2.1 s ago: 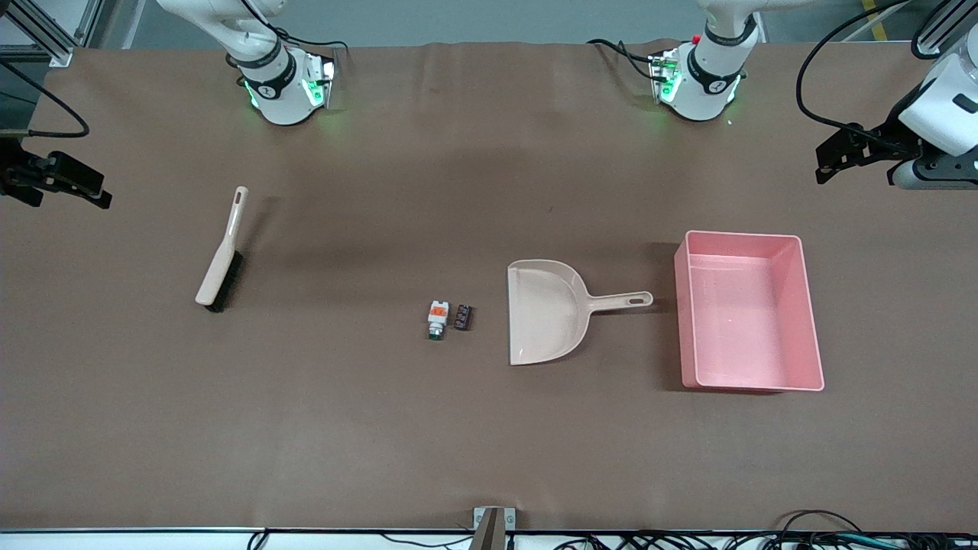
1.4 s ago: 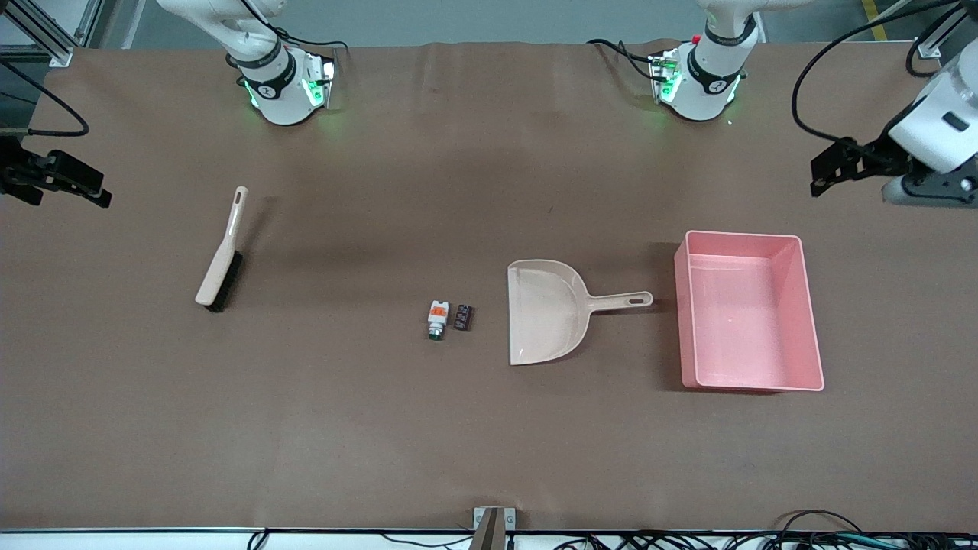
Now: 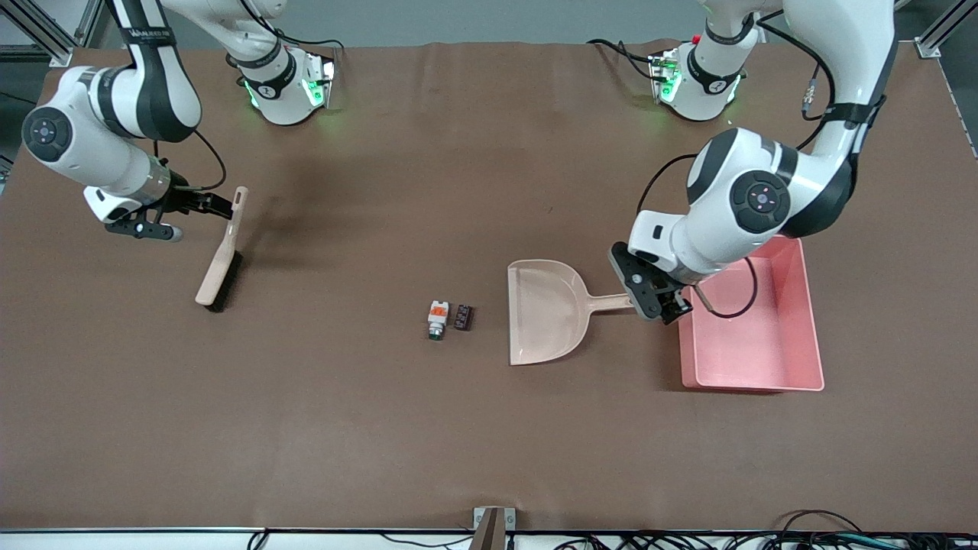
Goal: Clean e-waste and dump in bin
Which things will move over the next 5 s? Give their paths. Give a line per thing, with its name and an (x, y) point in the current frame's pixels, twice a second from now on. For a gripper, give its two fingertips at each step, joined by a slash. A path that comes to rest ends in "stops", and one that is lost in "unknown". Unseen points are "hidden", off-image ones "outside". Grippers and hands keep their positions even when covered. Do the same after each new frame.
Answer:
beige hand brush with black bristles: (223, 260) (223, 260) (223, 260) (223, 260) (223, 260) (224, 260) (241, 263) (291, 268) (336, 274) (376, 280) (407, 287)
robot's left gripper: (629, 272)/(651, 312) (609, 277)/(621, 314) (596, 286)/(605, 320) (596, 290)/(602, 321) (595, 297)/(599, 320) (593, 302)/(596, 317) (591, 305)/(593, 319) (589, 306)/(590, 320) (586, 310)/(587, 324) (582, 309)/(583, 323) (576, 308)/(577, 322)
robot's right gripper: (188, 210)/(228, 215) (209, 215)/(245, 222) (217, 217)/(252, 224) (227, 220)/(248, 224) (230, 224)/(245, 228) (234, 225)/(243, 227) (234, 228)/(244, 230) (288, 230)/(299, 232) (352, 222)/(363, 223) (385, 244)/(396, 246) (409, 252)/(420, 254)

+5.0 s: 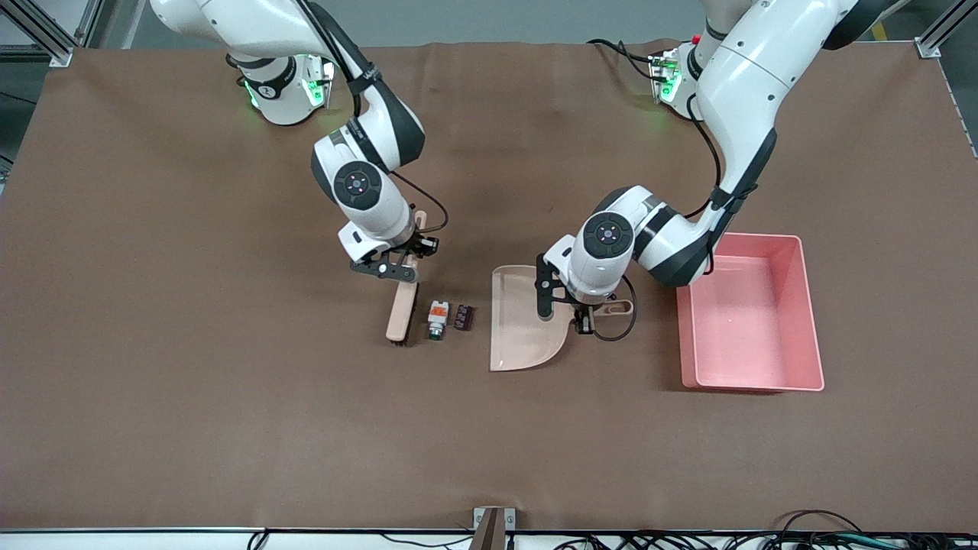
beige hand brush with black bristles: (406, 287) (430, 284) (457, 283) (488, 282) (502, 282) (491, 283) (445, 287) (362, 291) (295, 292) (267, 288) (246, 283)
beige dustpan: (538, 316) (536, 316) (536, 316) (536, 316) (536, 316) (536, 316) (536, 316) (535, 319) (516, 323) (542, 338) (592, 360)
white and orange push-button switch: (437, 319) (445, 319) hidden hidden hidden (512, 321) (511, 321) (509, 324) (490, 327) (518, 340) (571, 360)
small dark capacitor: (463, 318) (466, 318) (492, 321) (530, 327) (547, 329) (539, 329) (549, 330) (546, 333) (530, 336) (561, 348) (615, 366)
robot's left gripper: (576, 308)/(577, 322) (576, 309)/(577, 323) (575, 309)/(576, 323) (575, 309)/(576, 323) (576, 309)/(577, 323) (576, 309)/(577, 323) (576, 309)/(577, 323) (576, 310)/(576, 324) (555, 317)/(557, 331) (545, 321)/(546, 336) (592, 348)/(597, 363)
robot's right gripper: (409, 252)/(420, 254) (435, 249)/(446, 250) (448, 254)/(459, 255) (484, 251)/(495, 251) (507, 241)/(518, 242) (492, 242)/(504, 243) (453, 249)/(465, 250) (370, 247)/(381, 249) (294, 253)/(306, 255) (251, 241)/(262, 243) (245, 239)/(255, 241)

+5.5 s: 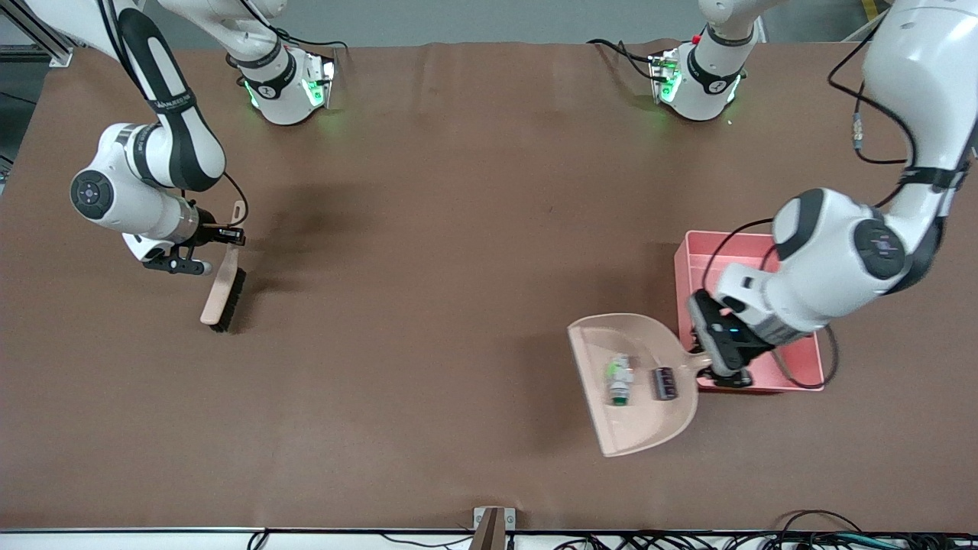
beige dustpan: (639, 380) (728, 366) (761, 353) (782, 340) (805, 327) (825, 315) (827, 324) (811, 325) (732, 325) (644, 315) (603, 318)
white and orange push-button switch: (620, 379) (709, 363) (741, 349) (755, 338) (768, 327) (773, 315) (698, 297) (697, 296) hidden hidden hidden
small dark capacitor: (665, 383) (754, 366) (786, 353) (791, 342) (794, 331) (789, 320) (703, 315) (701, 315) hidden hidden (701, 315)
robot's left gripper: (691, 359)/(698, 376) (792, 341)/(801, 359) (813, 328)/(822, 346) (865, 316)/(873, 334) (913, 307)/(917, 325) (891, 314)/(891, 331) (886, 318)/(887, 335) (872, 316)/(875, 335) (793, 315)/(797, 333) (694, 311)/(695, 328) (643, 308)/(645, 323)
robot's right gripper: (230, 239)/(241, 240) (232, 240)/(243, 242) (226, 240)/(247, 242) (215, 244)/(248, 248) (197, 258)/(235, 263) (136, 258)/(181, 263) (90, 236)/(143, 239) (51, 198)/(113, 198) (37, 195)/(103, 196) outside/(61, 188) (17, 190)/(85, 191)

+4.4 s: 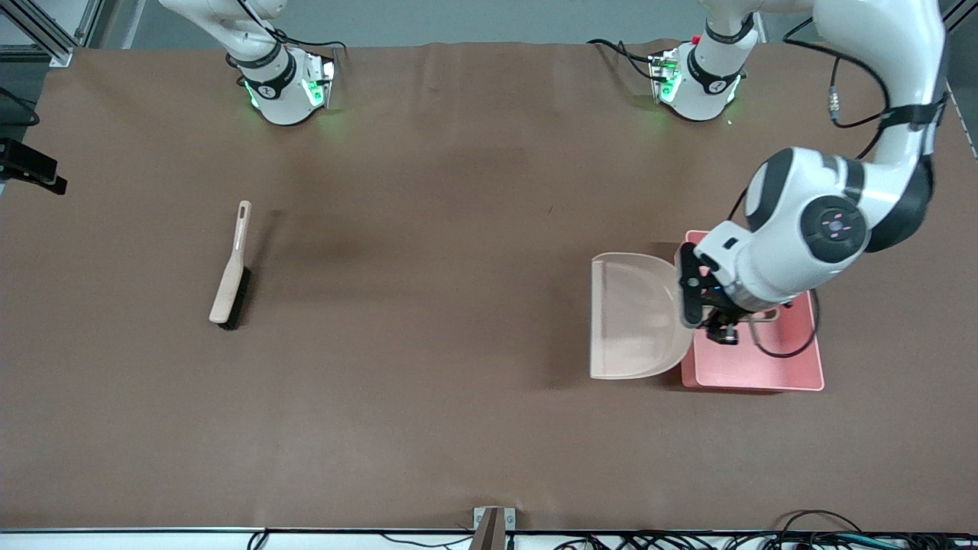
beige dustpan: (649, 315) (605, 318) (591, 316) (582, 316) (582, 318) (575, 318) stops
robot's left gripper: (702, 309)/(704, 327) (648, 309)/(650, 325) (625, 308)/(626, 323) (624, 311)/(625, 326) (624, 311)/(626, 326) (614, 311)/(615, 325) (613, 310)/(614, 327) (623, 298)/(632, 339) (667, 268)/(708, 304) (743, 246)/(804, 262) (803, 213)/(866, 219)
robot's right gripper: outside/(63, 188) (14, 190)/(82, 191) (18, 193)/(86, 194) (25, 198)/(90, 198) stops

